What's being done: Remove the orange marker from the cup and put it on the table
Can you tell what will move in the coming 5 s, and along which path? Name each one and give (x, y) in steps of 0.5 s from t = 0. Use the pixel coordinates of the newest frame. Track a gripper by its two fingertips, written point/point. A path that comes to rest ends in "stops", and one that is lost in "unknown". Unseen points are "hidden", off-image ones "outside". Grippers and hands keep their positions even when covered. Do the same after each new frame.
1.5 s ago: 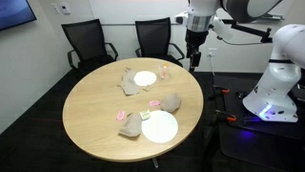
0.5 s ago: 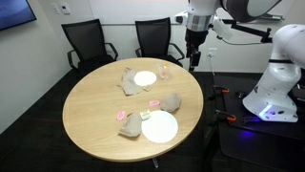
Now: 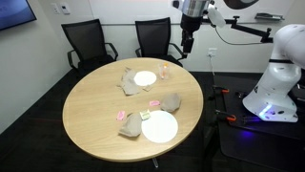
gripper: (182, 46)/(183, 57) (177, 32)/(179, 41) (174, 29)/(178, 38) (173, 33)/(179, 42) (173, 38)/(182, 45) (169, 41)/(179, 47) (165, 47)/(174, 53) (164, 47)/(174, 53) (165, 50)/(174, 55) (165, 54)/(171, 57) (163, 58)/(168, 61)

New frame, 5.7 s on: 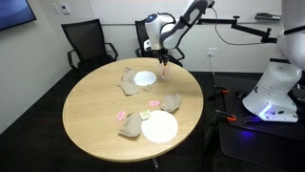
orange marker: (164, 71) (164, 71) (164, 71) (163, 71) (163, 70) (163, 64) (165, 57) (167, 59) (170, 65) (173, 72) (176, 77)
gripper: (161, 63)/(165, 65) (162, 64)/(165, 66) (163, 64)/(166, 65) (164, 65)/(166, 66) (164, 64)/(166, 65) (164, 58)/(166, 59) (166, 51)/(168, 52) (170, 51)/(172, 53) (174, 59)/(176, 61) (178, 67)/(180, 68) (181, 71)/(183, 73)

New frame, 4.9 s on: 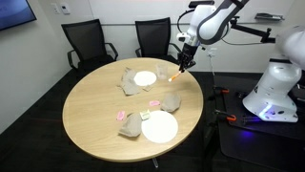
orange marker: (175, 76) (176, 79) (178, 82) (179, 85) (179, 85) (177, 84) (178, 85) stops
gripper: (180, 70)/(182, 72) (181, 73)/(183, 75) (183, 77)/(185, 78) (185, 80)/(187, 81) (184, 79)/(186, 81) (183, 79)/(184, 81) (182, 80)/(184, 82) (181, 77)/(187, 85) (180, 74)/(187, 82) (181, 70)/(187, 79) (178, 68)/(183, 77)

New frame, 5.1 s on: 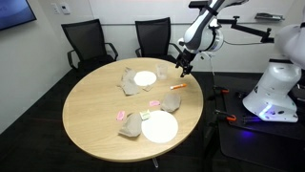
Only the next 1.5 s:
gripper: (177, 68)/(182, 76) (171, 61)/(176, 69) (166, 48)/(171, 56) (164, 45)/(169, 54)

